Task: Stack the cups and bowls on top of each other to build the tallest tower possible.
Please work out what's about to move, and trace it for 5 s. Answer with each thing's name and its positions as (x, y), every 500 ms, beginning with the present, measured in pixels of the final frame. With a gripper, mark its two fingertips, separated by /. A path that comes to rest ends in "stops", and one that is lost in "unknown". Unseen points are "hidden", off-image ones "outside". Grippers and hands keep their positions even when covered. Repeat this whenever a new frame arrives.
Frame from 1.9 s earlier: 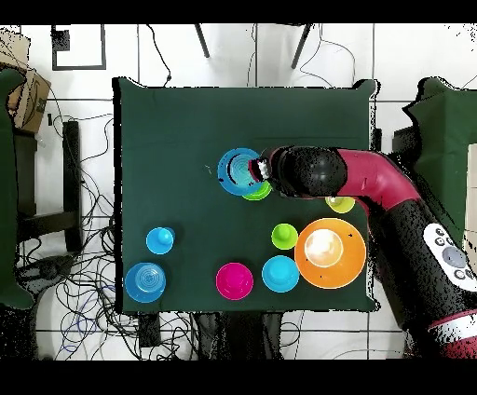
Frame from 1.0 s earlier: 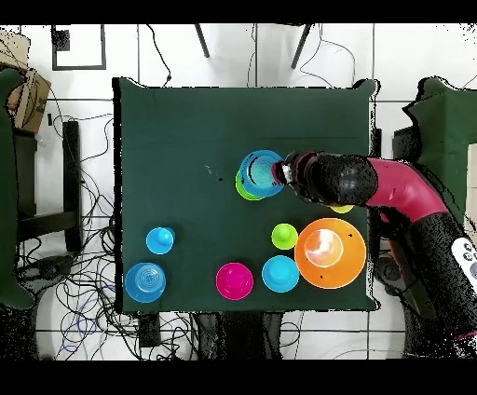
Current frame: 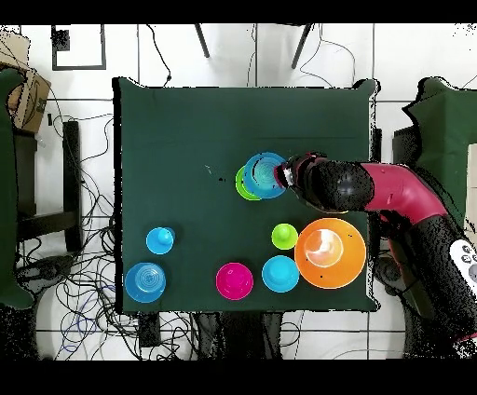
translucent blue bowl: (266, 176) (259, 177) (255, 179) (251, 180) (249, 184) (252, 185) (254, 185) (253, 185) (248, 185) (235, 192) (236, 198)
gripper: (289, 163)/(289, 163) (282, 163)/(282, 163) (275, 166)/(275, 166) (271, 168)/(271, 168) (268, 170)/(268, 170) (269, 173)/(269, 173) (273, 173)/(273, 173) (272, 172)/(272, 172) (270, 172)/(270, 172) (254, 182)/(254, 182) (254, 189)/(254, 189)

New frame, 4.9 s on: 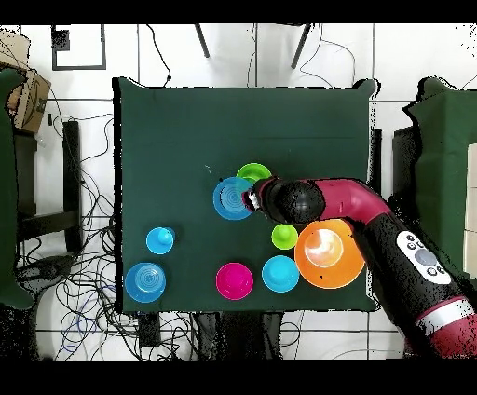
translucent blue bowl: (235, 198) (239, 199) (243, 200) (246, 198) (248, 196) (249, 196) (251, 195) (252, 193) (254, 192) stops
gripper: (253, 189)/(253, 189) (258, 190)/(258, 190) (262, 191)/(262, 191) (265, 189)/(265, 189) (266, 186)/(266, 186) (268, 185)/(268, 185) (270, 184)/(270, 184) (271, 182)/(271, 182) (273, 180)/(273, 180) stops

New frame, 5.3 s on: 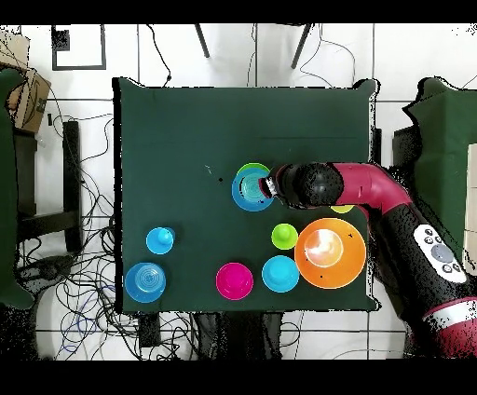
gripper: (272, 178)/(272, 178) (267, 180)/(277, 176) (266, 181)/(278, 175) (265, 181)/(278, 175) (269, 183)/(282, 177) (267, 185)/(280, 178) (267, 185)/(280, 179) (263, 186)/(276, 180) (259, 186)/(272, 180) stops

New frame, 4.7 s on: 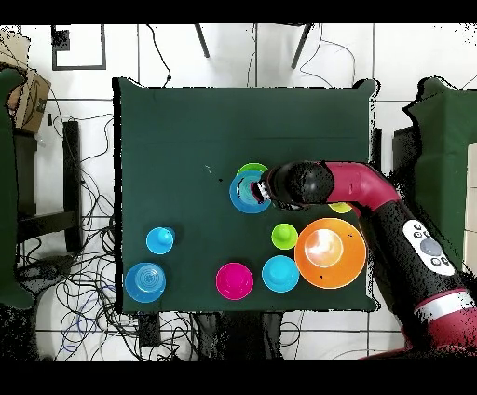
translucent blue bowl: (251, 192) (248, 194) (246, 196) (245, 193) (248, 188) (253, 181) (256, 178) (254, 179) (252, 182) stops
gripper: (257, 187)/(269, 181) (256, 188)/(269, 181) (263, 185)/(263, 185) (262, 184)/(262, 184) (265, 180)/(265, 180) (273, 170)/(273, 170) (275, 167)/(275, 167) (273, 170)/(273, 170) (271, 175)/(271, 175) (271, 177)/(271, 177) (274, 178)/(274, 178)

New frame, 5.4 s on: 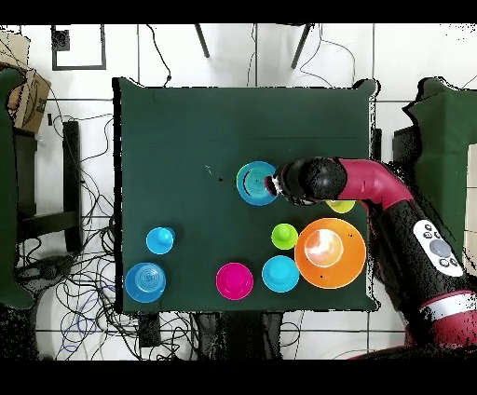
gripper: (277, 178)/(277, 178) (272, 183)/(284, 177) (270, 183)/(283, 177) (271, 185)/(284, 179) (283, 184)/(296, 179) (294, 184)/(308, 179) (292, 177)/(307, 171) (290, 184)/(304, 179) (286, 188)/(299, 183) (278, 187)/(291, 182) (282, 184)/(282, 184)

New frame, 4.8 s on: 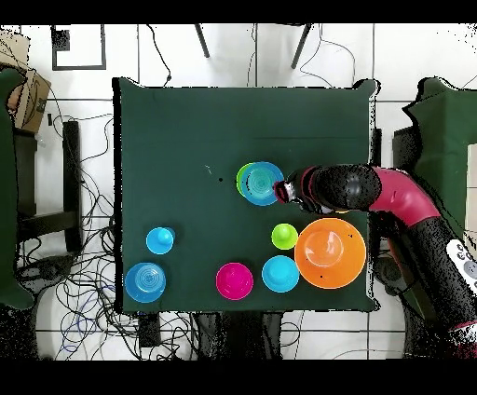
gripper: (279, 186)/(284, 183) (282, 184)/(282, 184) (282, 184)/(282, 184) (282, 184)/(282, 184) (284, 187)/(284, 187) (293, 181)/(293, 181) (305, 176)/(305, 176) (306, 177)/(306, 177) (307, 175)/(307, 175) (308, 171)/(308, 171) (302, 171)/(302, 171)

